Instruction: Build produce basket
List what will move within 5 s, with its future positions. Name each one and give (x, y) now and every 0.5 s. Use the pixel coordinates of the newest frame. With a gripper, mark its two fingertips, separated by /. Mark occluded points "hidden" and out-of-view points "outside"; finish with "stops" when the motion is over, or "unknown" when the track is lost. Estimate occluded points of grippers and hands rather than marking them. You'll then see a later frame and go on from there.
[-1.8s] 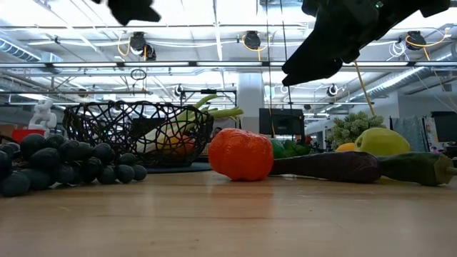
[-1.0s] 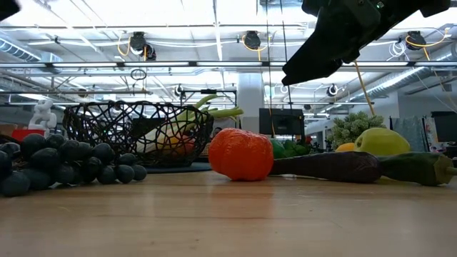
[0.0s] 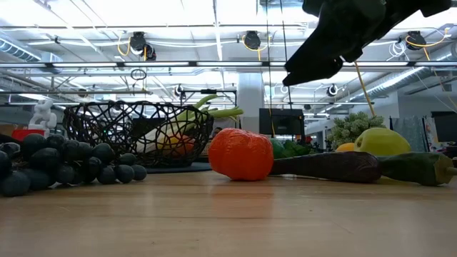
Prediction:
small orange: hidden hidden hidden (4, 9) (106, 26) (133, 70) (135, 109) (136, 123) (131, 129) (127, 134) (124, 137)
robot's left gripper: outside outside outside outside (136, 27)/(115, 25) (148, 66)/(145, 74) (128, 107)/(136, 119) (133, 113)/(143, 127) (140, 80)/(152, 85) (153, 45)/(159, 44) (158, 46)/(161, 42)
robot's right gripper: (286, 69)/(285, 83) (288, 67)/(287, 82) (288, 66)/(287, 83) (290, 67)/(288, 83) (291, 69)/(287, 81) (289, 71)/(286, 81) (290, 70)/(286, 81) (287, 71)/(286, 82) (285, 71)/(285, 81) (270, 80)/(285, 89) (273, 107)/(278, 113)

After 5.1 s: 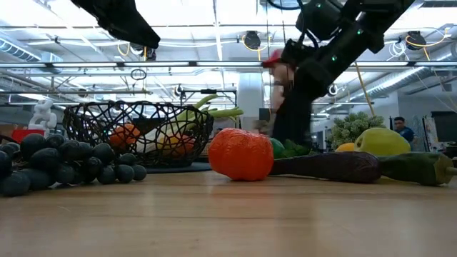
orange carrot with green top: (318, 154) (318, 154) (318, 154) (318, 154) (315, 155) (308, 151) (286, 87) (261, 37) (251, 30) (242, 23) (230, 16)
yellow-green pear: (382, 148) (382, 148) (382, 148) (382, 148) (383, 148) (391, 147) stops
robot's left gripper: (158, 47)/(160, 42) (156, 50)/(158, 46) (156, 50)/(158, 44) (157, 49)/(158, 43) (157, 49)/(158, 43) (157, 49)/(158, 43) (162, 53)/(164, 47) (174, 54)/(174, 50) (207, 38)/(206, 23) (236, 28)/(241, 1) (238, 23)/(241, 9)
robot's right gripper: (277, 113)/(279, 114) (295, 130)/(288, 124) (305, 134)/(291, 129) (313, 153)/(296, 147) (312, 161)/(301, 157) (307, 153)/(299, 150) (283, 80)/(280, 85) (254, 22)/(252, 33) outside/(235, 3) outside/(227, 7) outside/(228, 3)

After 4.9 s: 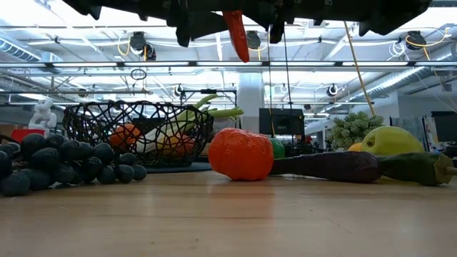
orange carrot with green top: (234, 17) (211, 10) (189, 4) (162, 28) (161, 72) (152, 93) (146, 107) (142, 119) stops
robot's left gripper: (237, 25)/(242, 8) (237, 22)/(239, 13) (193, 9)/(195, 3) (160, 51)/(164, 49) (156, 87)/(162, 87) (149, 101)/(157, 100) (144, 110)/(154, 107) (133, 87)/(151, 82) (113, 53)/(120, 44) (116, 38)/(117, 30) (121, 35)/(122, 27)
robot's right gripper: outside/(228, 2) outside outside/(256, 4) outside/(259, 8) outside/(259, 10) outside/(261, 12) outside/(260, 11) outside/(261, 12) (267, 34)/(270, 50) (258, 88)/(266, 94) (256, 122)/(271, 118)

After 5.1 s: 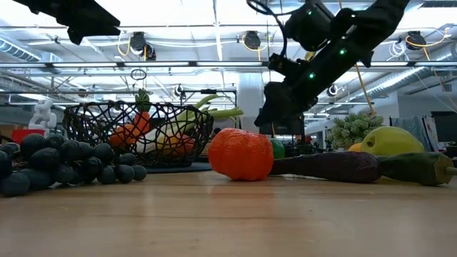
green lime: (268, 151) (268, 151) (267, 151) (265, 151) (260, 138) (251, 101) (224, 41) (181, 55) (143, 75) (120, 112) (107, 137)
robot's left gripper: (121, 34)/(121, 26) (122, 32)/(122, 24) (122, 31)/(122, 23) (122, 31)/(122, 23) (122, 30)/(122, 22) (122, 30)/(122, 22) (123, 27)/(123, 18) (126, 14)/(126, 6) stops
robot's right gripper: (257, 123)/(273, 119) (255, 141)/(277, 143) (253, 149)/(274, 148) (251, 149)/(272, 150) (244, 128)/(260, 136) (243, 92)/(256, 107) (226, 6)/(235, 36) outside/(173, 25) (141, 59)/(164, 76) (151, 75)/(176, 88) (178, 41)/(200, 56)

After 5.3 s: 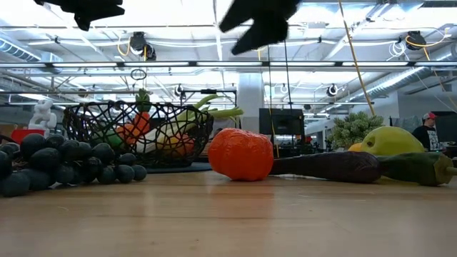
orange pumpkin: (241, 154) (241, 154) (241, 154) (241, 138) (241, 112) (249, 63) (254, 50) (252, 42) (248, 30) (248, 29) (242, 35)
robot's left gripper: (126, 13)/(124, 4) (129, 11)/(127, 1) (150, 24)/(149, 17) (154, 24)/(153, 17) (154, 17)/(152, 9) (172, 6)/outside outside (199, 5)/(182, 9) (233, 2)/(223, 27) (252, 10)/(246, 46) (251, 13)/(246, 45)
robot's right gripper: (222, 33)/(235, 54) (254, 93)/(256, 107) (247, 129)/(247, 136) (247, 151)/(246, 154) (246, 106)/(244, 119) (256, 46)/(254, 76) (255, 30)/(257, 71) (255, 16)/(255, 64) (252, 6)/(251, 55) (252, 6)/(251, 55) outside/(251, 52)

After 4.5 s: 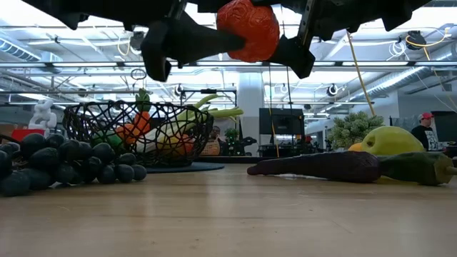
orange pumpkin: (248, 29) (242, 35) (236, 40) (224, 0) (221, 0) (201, 34) (181, 68) (161, 102) (153, 118) (124, 139) (117, 141)
robot's left gripper: (252, 10)/(246, 46) (251, 13)/(246, 45) (238, 24)/(237, 51) outside outside outside (165, 66)/(173, 67) (159, 95)/(169, 99) (158, 106)/(170, 109) (159, 91)/(175, 93) (155, 44)/(166, 30)
robot's right gripper: (252, 6)/(251, 55) outside/(251, 52) outside outside outside outside/(300, 14) (307, 10)/(307, 43) (312, 7)/(307, 44) (302, 16)/(300, 46) (300, 25)/(300, 52) (327, 74)/(325, 94)

